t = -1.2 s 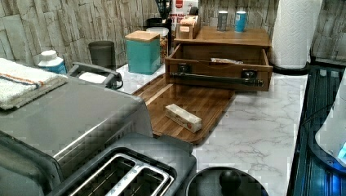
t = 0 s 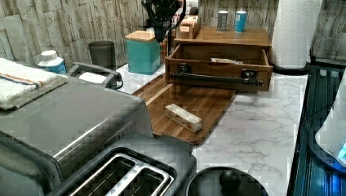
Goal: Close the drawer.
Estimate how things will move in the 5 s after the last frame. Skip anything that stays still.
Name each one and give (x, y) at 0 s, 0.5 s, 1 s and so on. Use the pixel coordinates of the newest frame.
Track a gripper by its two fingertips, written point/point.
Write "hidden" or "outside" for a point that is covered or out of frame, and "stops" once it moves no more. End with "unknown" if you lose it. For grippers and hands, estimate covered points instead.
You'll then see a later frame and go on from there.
wooden drawer with metal handle: (219, 67) (219, 67) (219, 67) (219, 67) (219, 66) (219, 65) (220, 60) (222, 52) stops
black robot gripper: (159, 42)/(162, 41) (173, 73)/(175, 71) (184, 83)/(186, 80) (196, 87)/(198, 84) (209, 87)/(211, 84) (218, 85)/(219, 83) (218, 78)/(219, 75) (220, 67)/(221, 65) stops

